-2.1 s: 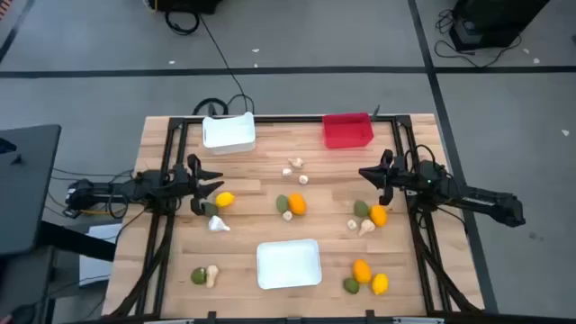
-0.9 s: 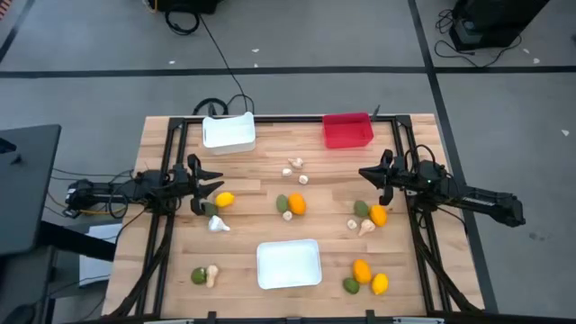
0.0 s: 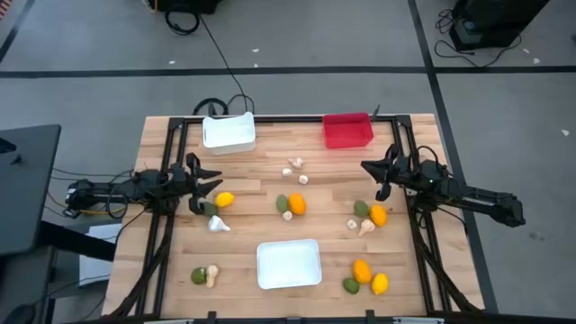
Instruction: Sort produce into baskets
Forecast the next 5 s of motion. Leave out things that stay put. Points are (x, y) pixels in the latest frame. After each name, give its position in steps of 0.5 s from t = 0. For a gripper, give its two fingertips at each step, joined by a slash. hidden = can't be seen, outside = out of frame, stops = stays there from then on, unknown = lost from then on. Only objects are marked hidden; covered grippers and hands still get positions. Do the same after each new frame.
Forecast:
robot's left gripper: (222, 174)/(223, 182) (211, 151)/(212, 153) (212, 145)/(212, 146) (229, 144)/(232, 148) (226, 148)/(233, 156) (237, 160)/(246, 169) (236, 168)/(246, 177) (226, 188)/(236, 196) (216, 191)/(229, 201) (217, 192)/(229, 204) (220, 200)/(229, 209)
robot's right gripper: (360, 164)/(361, 162) (375, 146)/(375, 144) (384, 136)/(383, 135) (358, 130)/(358, 126) (332, 124)/(335, 121) (335, 139)/(341, 132) (352, 142)/(359, 135) (348, 145)/(354, 138) (339, 155)/(344, 147) (337, 158)/(342, 150) (338, 160)/(342, 151)

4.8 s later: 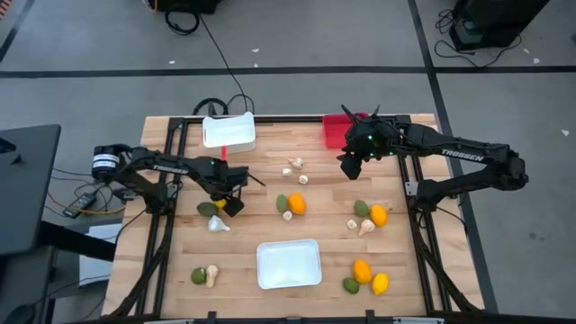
yellow lemon: (222, 201) (230, 189) (234, 149) (231, 137) hidden (238, 132) stops
orange fruit: (297, 203) (297, 203) (297, 203) (297, 203) (297, 203) (297, 203) (297, 203) (297, 203) (295, 203) (295, 198) (293, 184)
robot's left gripper: (219, 198)/(230, 209) (230, 195)/(238, 202) (235, 147)/(245, 152) (219, 129)/(233, 134) (235, 135)/(247, 144) (260, 164)/(266, 178) (264, 170)/(271, 184) (261, 167)/(270, 179) (262, 165)/(272, 176) stops
robot's right gripper: (337, 159)/(342, 151) (338, 160)/(342, 152) (328, 164)/(333, 158) (305, 168)/(311, 163) (304, 185)/(310, 179) (298, 199)/(304, 192) (298, 202)/(304, 195) (302, 207)/(308, 199) (293, 214)/(307, 204) (291, 206)/(302, 199) (294, 209)/(300, 204)

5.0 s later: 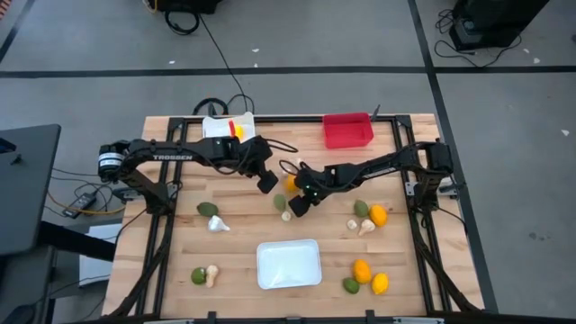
orange fruit: (293, 184) (284, 169) (259, 167) (261, 161) (257, 158) (251, 161) (245, 163) (243, 162) (239, 164) (231, 167) (224, 171)
robot's left gripper: (264, 167)/(275, 179) (287, 167)/(296, 181) (282, 156)/(292, 170) (267, 146)/(274, 161) (269, 148)/(269, 165) (259, 154)/(255, 170) (262, 168)/(266, 182) (250, 155)/(247, 169) (246, 154)/(243, 168) (239, 165)/(241, 178) (251, 164)/(256, 173)
robot's right gripper: (294, 209)/(300, 204) (319, 204)/(326, 198) (325, 183)/(333, 177) (325, 182)/(333, 175) (323, 184)/(331, 178) (314, 182)/(322, 178) (311, 180)/(319, 176) (307, 175)/(315, 170) (307, 179)/(314, 173) stops

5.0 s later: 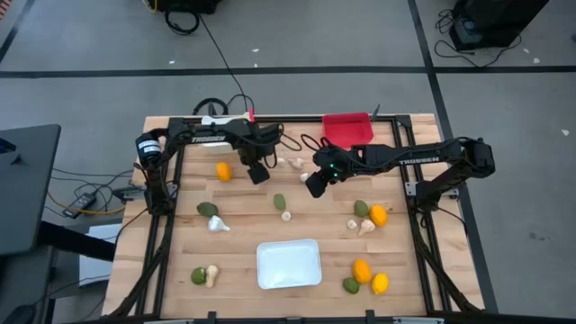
orange fruit: (224, 171) (226, 170) (227, 172) (229, 174) (235, 174) (245, 163) (256, 150) (252, 139) (237, 130) (222, 134) (217, 133)
robot's left gripper: (251, 164)/(256, 173) (227, 151)/(242, 157) (231, 158)/(237, 175) (224, 163)/(230, 180) (230, 168)/(234, 180) (241, 165)/(246, 176) (256, 150)/(261, 161) (245, 135)/(252, 146) (230, 125)/(237, 136) (214, 128)/(225, 139) (218, 129)/(229, 140)

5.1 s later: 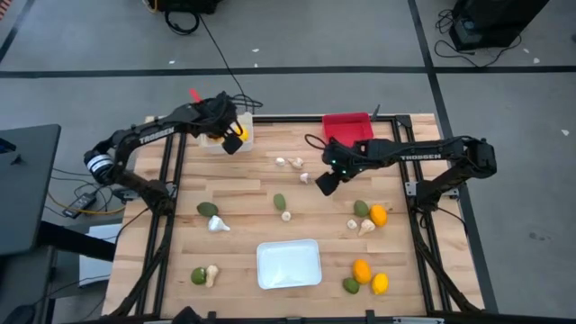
orange fruit: (378, 215) (378, 215) (379, 216) (379, 216) (381, 215) hidden (313, 167) (306, 161) (305, 157) stops
robot's left gripper: (224, 128)/(234, 139) (263, 144)/(270, 158) (267, 152)/(274, 167) (269, 157)/(275, 172) (267, 155)/(275, 168) (276, 155)/(284, 166) (288, 147)/(294, 158) (290, 147)/(296, 154) (292, 142)/(298, 155) (292, 143)/(299, 158) (307, 147)/(312, 165)
robot's right gripper: (325, 185)/(333, 179) (351, 195)/(359, 187) (371, 211)/(379, 202) (373, 218)/(385, 210) (372, 215)/(384, 208) (347, 194)/(356, 187) (308, 165)/(313, 154) (305, 164)/(309, 150) (304, 164)/(308, 149) (303, 160)/(308, 145) (303, 159)/(309, 144)

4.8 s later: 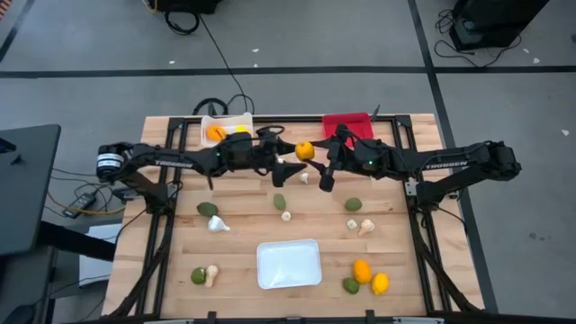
orange fruit: (304, 152) (304, 156) (304, 159) (299, 153) (260, 132) (235, 134) (232, 139) stops
robot's left gripper: (303, 148)/(308, 165) (309, 148)/(312, 167) (308, 152)/(309, 164) (303, 143)/(305, 150) (254, 118)/(263, 120) (226, 123)/(239, 126) (224, 126)/(241, 130) (262, 139)/(275, 145) (277, 162)/(288, 173) (284, 199)/(291, 215) (297, 216)/(301, 231)
robot's right gripper: (303, 159)/(309, 143) (303, 164)/(308, 149) (303, 166)/(308, 151) (306, 162)/(314, 150) (319, 177)/(329, 168) (332, 187)/(343, 177) (339, 197)/(347, 186) (331, 205)/(334, 192) (329, 211)/(332, 199) (342, 243)/(349, 233) (358, 274)/(370, 268)

